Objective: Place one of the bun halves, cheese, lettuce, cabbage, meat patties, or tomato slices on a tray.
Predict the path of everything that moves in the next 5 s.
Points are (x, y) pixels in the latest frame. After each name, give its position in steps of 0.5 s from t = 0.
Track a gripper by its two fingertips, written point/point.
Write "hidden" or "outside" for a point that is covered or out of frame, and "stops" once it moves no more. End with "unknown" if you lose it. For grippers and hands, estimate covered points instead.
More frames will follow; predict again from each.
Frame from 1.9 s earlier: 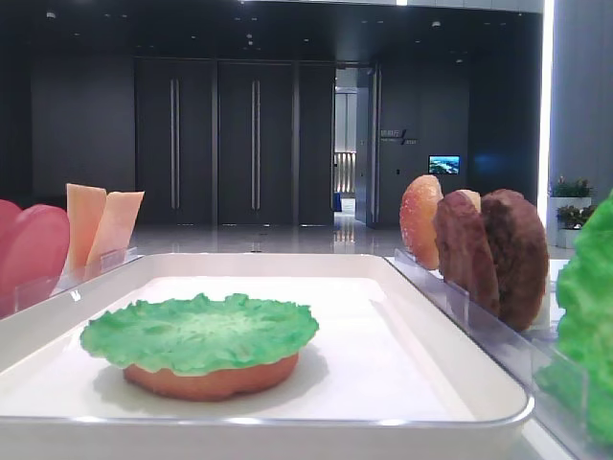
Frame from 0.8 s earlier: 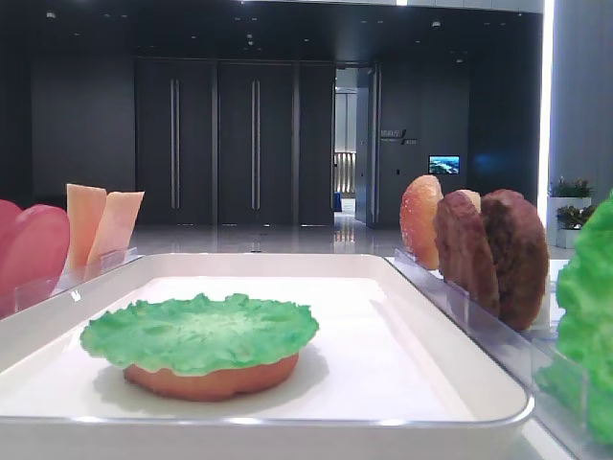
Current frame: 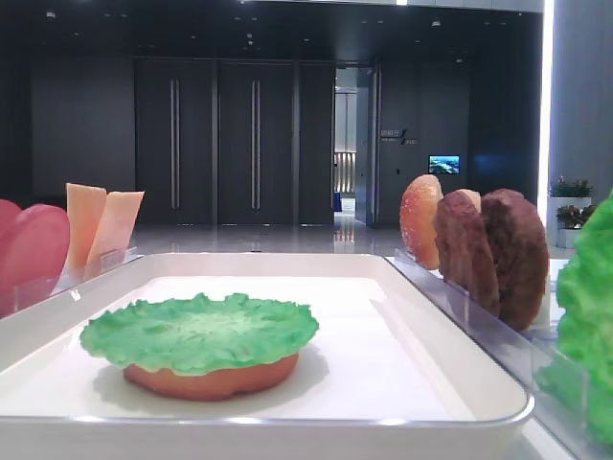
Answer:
robot's left gripper: outside outside outside outside outside outside/(85, 123) (9, 154)/(108, 167) (17, 188)/(114, 204) (19, 215)/(115, 233) (10, 227)/(105, 245) (11, 232)/(76, 246)

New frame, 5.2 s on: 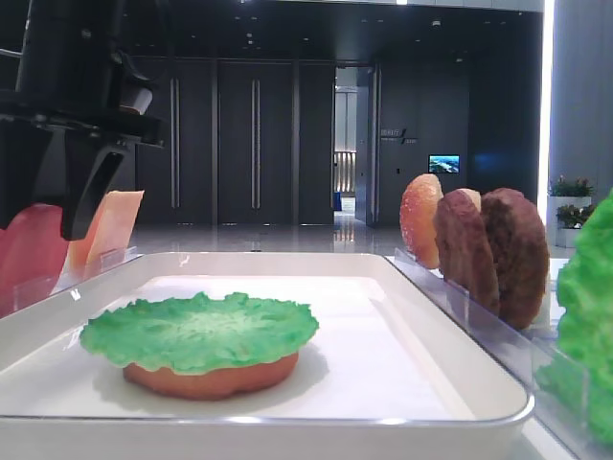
red tomato slice: (32, 263) (32, 261) (34, 259) (41, 237) (53, 188) (112, 151) (169, 146) (191, 190) (221, 217) (239, 234) (250, 251)
robot's left gripper: (10, 233)/(64, 245) (18, 234)/(49, 241) (25, 236)/(32, 238) (34, 233)/(41, 234) (43, 166)/(50, 167) (95, 128)/(103, 127) (153, 124)/(161, 120) (163, 170)/(171, 164) (204, 191)/(212, 186) (236, 231)/(243, 225) (239, 246)/(247, 239)

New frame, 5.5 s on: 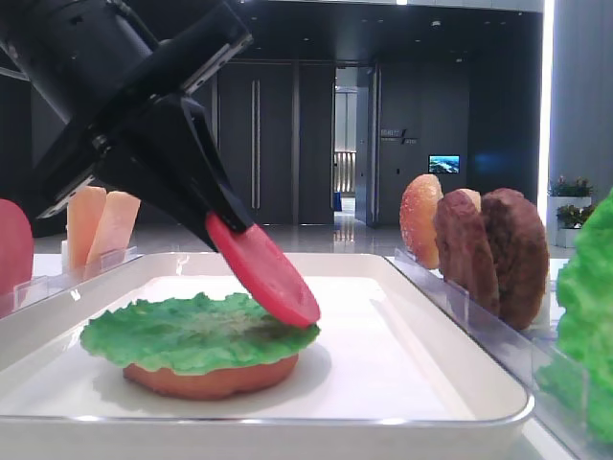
red tomato slice: (262, 268) (256, 266) (247, 266) (241, 268) (237, 273) (220, 301) (208, 322) stops
robot's left gripper: (240, 250)/(247, 243) (238, 242)/(245, 235) (220, 246)/(228, 239) (218, 248)/(225, 242) (211, 253)/(219, 247) (173, 281)/(246, 225) (117, 267)/(206, 209) (12, 163)/(102, 131) outside/(41, 79) outside outside

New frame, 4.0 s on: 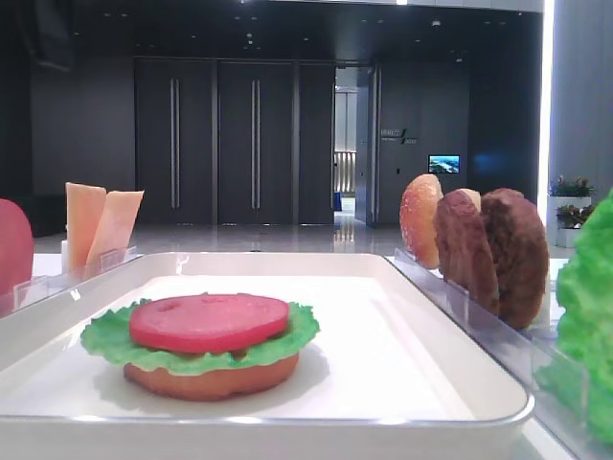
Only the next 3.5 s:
robot's left gripper: outside/(43, 78) outside outside outside stops

